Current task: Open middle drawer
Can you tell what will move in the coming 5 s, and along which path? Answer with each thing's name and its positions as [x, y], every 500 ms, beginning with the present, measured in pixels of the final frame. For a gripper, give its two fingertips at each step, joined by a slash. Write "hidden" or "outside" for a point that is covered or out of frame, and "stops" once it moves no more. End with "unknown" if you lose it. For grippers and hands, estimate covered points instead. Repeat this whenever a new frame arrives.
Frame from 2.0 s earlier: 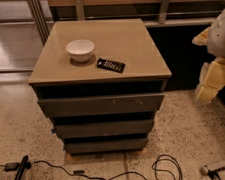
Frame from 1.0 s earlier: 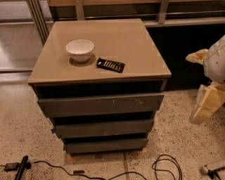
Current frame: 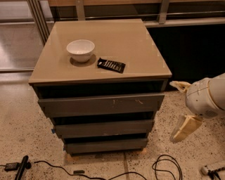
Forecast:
robot gripper: [170, 83]/[173, 140] [158, 87]/[160, 141] [148, 90]/[147, 140] [145, 97]/[142, 143] [143, 98]/[140, 144] [137, 111]/[134, 155] [135, 122]/[133, 163] [135, 121]/[130, 160] [132, 120]/[128, 158] [127, 117]/[125, 153] [126, 116]/[123, 150]

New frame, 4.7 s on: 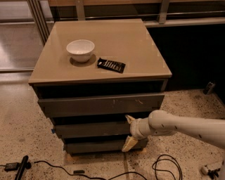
gray wooden drawer: [103, 126] [103, 126] [103, 126] [103, 127] [103, 127] [103, 129] stops
robot gripper: [126, 116]/[123, 151] [126, 116]/[123, 149] [125, 117]/[123, 146] [124, 118]/[122, 141] [124, 120]/[121, 136] [123, 124]/[121, 135] [122, 126]/[122, 135] [122, 128]/[122, 136] [122, 129]/[122, 137] [124, 124]/[122, 145] [124, 126]/[122, 142]

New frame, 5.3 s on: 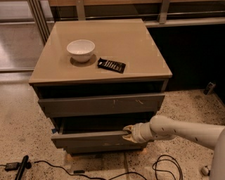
gray wooden drawer: [103, 131] [103, 133] [103, 135] [103, 136] [103, 137] [103, 137] [103, 136] [103, 136] [103, 136] [103, 138] [103, 140]
robot gripper: [123, 129]/[123, 137] [124, 133]/[123, 141] [124, 135]/[124, 143] [125, 137]/[124, 146] [126, 139]/[124, 148] [127, 136]/[125, 152] [128, 134]/[126, 155] [127, 134]/[126, 153] [127, 138]/[126, 147] [128, 141]/[126, 151] [129, 145]/[127, 154]

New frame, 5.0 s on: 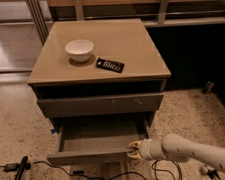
gray wooden drawer: [103, 140] [103, 141] [103, 142] [103, 142] [103, 142] [103, 142] [103, 142] [103, 144] stops
robot gripper: [129, 145]/[127, 154] [130, 146]/[128, 155] [130, 149]/[128, 158] [131, 147]/[129, 160] [134, 142]/[130, 166] [134, 139]/[131, 169] [132, 144]/[129, 163] [133, 149]/[130, 163] [134, 154]/[132, 163] [134, 154]/[132, 163] [137, 147]/[134, 172]

